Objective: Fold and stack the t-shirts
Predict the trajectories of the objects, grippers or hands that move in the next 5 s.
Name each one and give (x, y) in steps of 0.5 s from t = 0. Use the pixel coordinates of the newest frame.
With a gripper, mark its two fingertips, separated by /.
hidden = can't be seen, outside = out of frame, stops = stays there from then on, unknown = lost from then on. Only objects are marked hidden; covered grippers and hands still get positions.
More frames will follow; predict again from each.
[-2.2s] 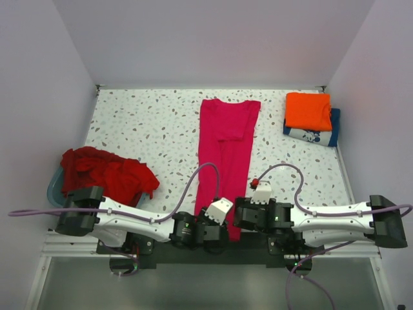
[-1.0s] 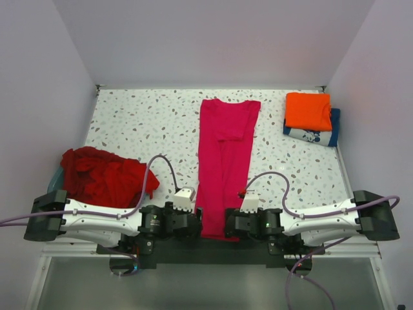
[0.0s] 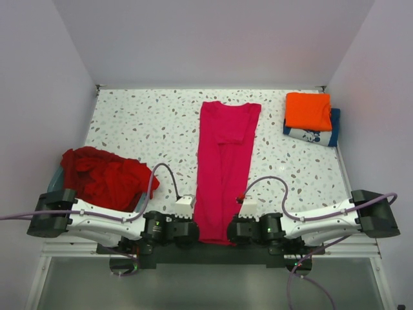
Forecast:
magenta t-shirt: (224, 169) (221, 176) (222, 173) (223, 164) (224, 157) (224, 153) stops
robot's left gripper: (194, 235)/(194, 235) (194, 247)/(194, 247) (197, 232)/(197, 232) (198, 209)/(198, 209) (201, 183)/(201, 183) (203, 164)/(203, 164) (196, 143)/(213, 142) (182, 167)/(200, 167) (185, 183)/(203, 183) (188, 189)/(205, 189) (190, 188)/(205, 188)
robot's right gripper: (233, 236)/(233, 236) (232, 243)/(232, 243) (234, 231)/(234, 231) (235, 206)/(235, 206) (240, 182)/(240, 182) (241, 166)/(241, 166) (237, 141)/(253, 144) (242, 161)/(259, 164) (248, 185)/(263, 189) (246, 189)/(260, 192) (241, 191)/(254, 194)

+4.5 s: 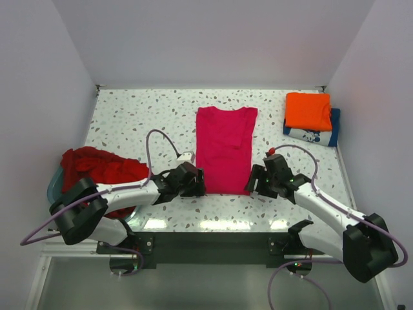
magenta t-shirt: (225, 150) (225, 150) (225, 150) (225, 150) (225, 156) (225, 169) (223, 177) (223, 171) (224, 163) (225, 161) (226, 157)
robot's left gripper: (188, 189)/(205, 189) (190, 188)/(205, 188) (190, 189)/(202, 188) (194, 189)/(201, 188) (199, 194)/(199, 194) (196, 208)/(196, 208) (196, 212)/(196, 212) (194, 185)/(194, 185) (199, 163)/(199, 163) (199, 147)/(199, 147) (199, 127)/(208, 127)
robot's right gripper: (245, 189)/(259, 193) (240, 191)/(253, 194) (241, 190)/(250, 192) (242, 189)/(249, 190) (244, 193)/(244, 193) (247, 210)/(247, 210) (240, 217)/(240, 217) (244, 186)/(244, 186) (250, 165)/(250, 165) (251, 151)/(251, 151) (245, 134)/(251, 135)

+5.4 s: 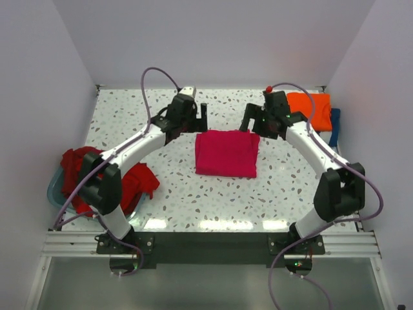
magenta t-shirt: (226, 154) (226, 154) (226, 154) (226, 154) (226, 154) (226, 154) (228, 153) (258, 125) (280, 106) (298, 93) (303, 100)
robot's left gripper: (185, 125)/(206, 125) (183, 153)/(202, 153) (190, 153)/(208, 154) (191, 154)/(206, 154) (201, 155)/(204, 154) (207, 156)/(209, 156) (202, 156)/(209, 156) (189, 155)/(201, 155) (179, 176)/(191, 176) (182, 173)/(194, 173) (179, 173)/(194, 173)
robot's right gripper: (241, 130)/(261, 135) (245, 153)/(263, 157) (250, 153)/(265, 160) (247, 154)/(260, 161) (237, 151)/(249, 156) (225, 152)/(235, 155) (236, 154)/(236, 155) (265, 114)/(266, 114) (286, 89)/(287, 89) (306, 82)/(306, 82) (304, 83)/(325, 87)

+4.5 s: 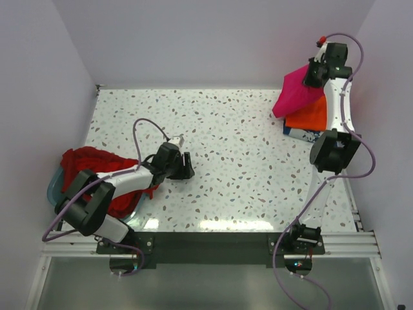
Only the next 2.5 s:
magenta t-shirt: (298, 92) (302, 100) (307, 107) stops
robot's left gripper: (181, 173)/(194, 173) (180, 173)/(195, 173) (174, 173)/(189, 173) (167, 169)/(183, 169) (160, 167)/(177, 166) (155, 165)/(173, 164)
robot's right gripper: (305, 82)/(306, 83) (304, 83)/(325, 87) (308, 95)/(330, 101) (253, 147)/(275, 148) (242, 173)/(264, 171) (247, 169)/(269, 168)

